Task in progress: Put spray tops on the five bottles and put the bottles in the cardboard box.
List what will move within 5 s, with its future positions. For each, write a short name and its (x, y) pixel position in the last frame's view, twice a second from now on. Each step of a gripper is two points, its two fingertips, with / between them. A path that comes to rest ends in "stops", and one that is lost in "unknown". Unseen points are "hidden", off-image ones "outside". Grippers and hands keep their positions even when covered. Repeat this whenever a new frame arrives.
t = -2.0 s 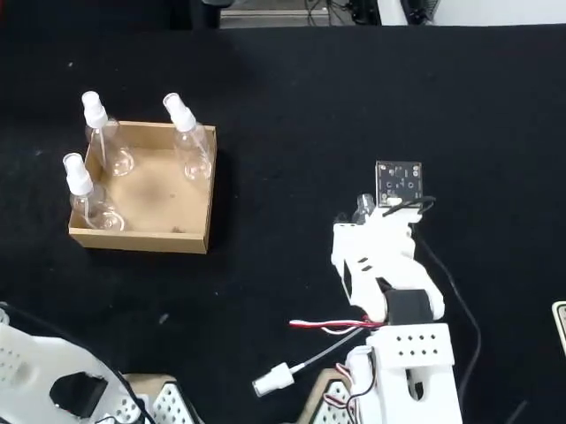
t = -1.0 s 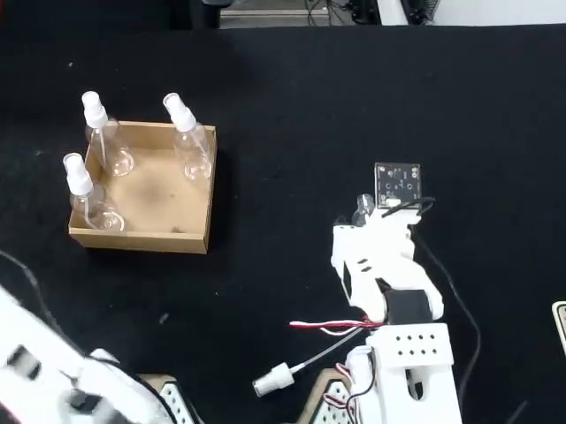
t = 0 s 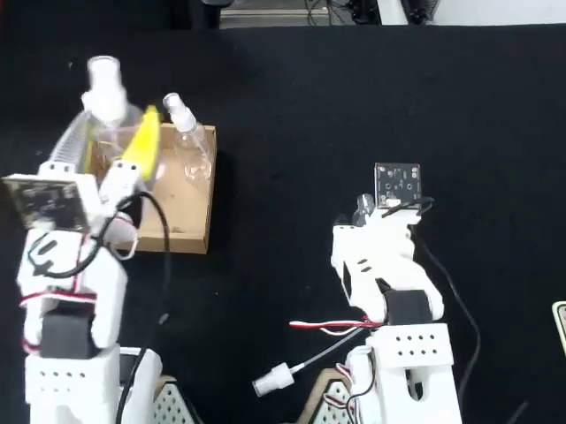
clear bottle with white spray top: (117, 124) (156, 151) (164, 164) (171, 170) (174, 174) (178, 176) (182, 178) (186, 184) stops
left gripper: (92, 109)/(152, 106) (139, 132)/(187, 135) (147, 148)/(191, 150) (153, 155)/(195, 156) (158, 160)/(199, 163) (163, 163)/(202, 165) (165, 164)/(209, 167) (166, 165)/(229, 174) (156, 148)/(225, 157) (149, 180)/(218, 186) (144, 210)/(214, 212)
right gripper: (342, 218)/(387, 223) (342, 218)/(387, 223) (342, 218)/(387, 223) (342, 218)/(387, 223) (342, 218)/(387, 223) (342, 218)/(387, 223) (342, 218)/(387, 223) (342, 218)/(387, 223) (342, 218)/(387, 223) (354, 226)/(399, 230) (355, 234)/(399, 234)

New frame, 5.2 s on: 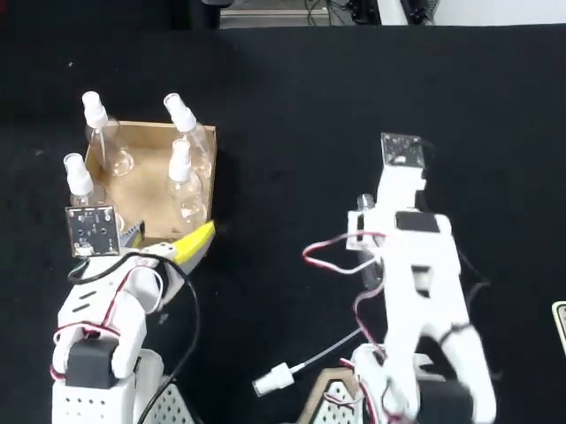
clear uncapped bottle: (371, 242) (371, 242) (329, 253) (276, 302) (224, 325) (207, 327) (200, 337) (193, 348) (191, 350) (193, 345) (196, 340)
left gripper: (143, 222)/(213, 222) (144, 244)/(214, 244) (122, 254)/(177, 258) (90, 259)/(140, 255) (68, 270)/(114, 263) (74, 275)/(119, 269) (124, 280)/(172, 287) (174, 286)/(225, 304) (183, 310)/(224, 331) (191, 316)/(225, 341) (201, 315)/(231, 346)
right gripper: (353, 237)/(396, 235) (353, 238)/(393, 235) (310, 253)/(347, 239) (261, 312)/(287, 283) (219, 343)/(241, 311) (213, 337)/(237, 306) (260, 306)/(287, 280) (307, 275)/(338, 253) (339, 254)/(372, 238) (346, 250)/(380, 235) (348, 249)/(382, 234)

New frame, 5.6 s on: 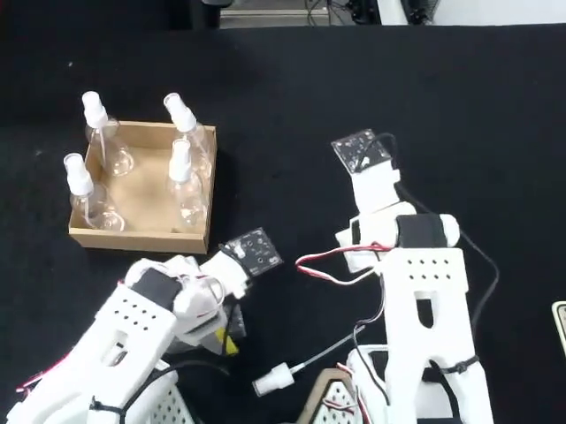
clear uncapped bottle: (199, 333) (199, 332) (209, 323) (243, 282) (265, 285) (269, 288) (270, 287) (273, 274) (272, 265) (272, 263) (264, 275)
left gripper: (214, 314)/(237, 352) (208, 310)/(228, 346) (207, 307)/(222, 344) (240, 264)/(259, 299) (270, 269)/(290, 309) (258, 279)/(273, 321) (235, 285)/(251, 321) (223, 273)/(246, 298) (213, 279)/(236, 313) (200, 284)/(236, 319) (199, 281)/(242, 306)
right gripper: (350, 248)/(384, 233) (361, 246)/(396, 233) (385, 245)/(420, 238) (434, 246)/(469, 251) (443, 249)/(479, 255) (443, 248)/(479, 255) (443, 248)/(478, 254) (441, 247)/(476, 253) (393, 240)/(429, 234) (320, 249)/(356, 237) (314, 274)/(347, 258)

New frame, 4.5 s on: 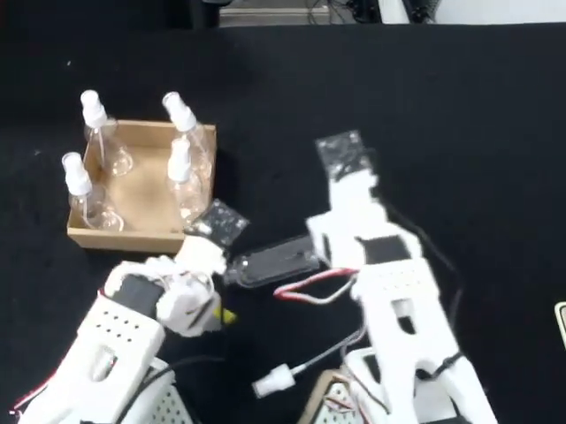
clear uncapped bottle: (272, 263) (264, 275) (256, 284) (259, 283) (262, 282) stops
left gripper: (200, 284)/(236, 319) (199, 281)/(242, 306) (197, 279)/(245, 300) (201, 274)/(253, 288) (207, 268)/(266, 273) (216, 263)/(285, 262) (225, 259)/(303, 250) (230, 273)/(302, 268) (237, 290)/(297, 288) (241, 291)/(299, 288) (237, 284)/(302, 281)
right gripper: (320, 249)/(356, 237) (314, 274)/(347, 258) (300, 292)/(330, 273) (308, 288)/(339, 268) (324, 283)/(357, 264) (340, 284)/(373, 266) (355, 284)/(389, 268) (358, 284)/(393, 269) stops

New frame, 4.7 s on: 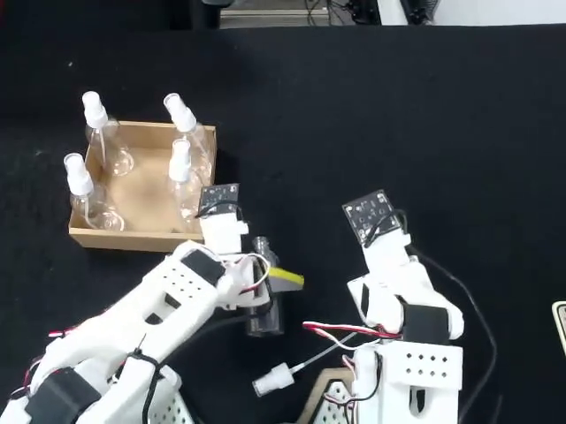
clear uncapped bottle: (264, 286) (264, 286) (249, 287) (220, 292) (205, 299) (184, 307) (167, 304) stops
left gripper: (237, 284)/(303, 281) (237, 283)/(302, 281) (232, 281)/(282, 281) (209, 275)/(250, 285) (197, 285)/(232, 309) (173, 290)/(210, 309) (158, 280)/(194, 298) stops
right gripper: (357, 288)/(392, 272) (357, 288)/(392, 272) (358, 286)/(392, 270) (362, 280)/(394, 263) (363, 302)/(384, 273) (354, 322)/(364, 288) (325, 351)/(318, 317) (309, 365)/(298, 331) (298, 374)/(285, 341) (296, 380)/(280, 349) (294, 386)/(275, 357)

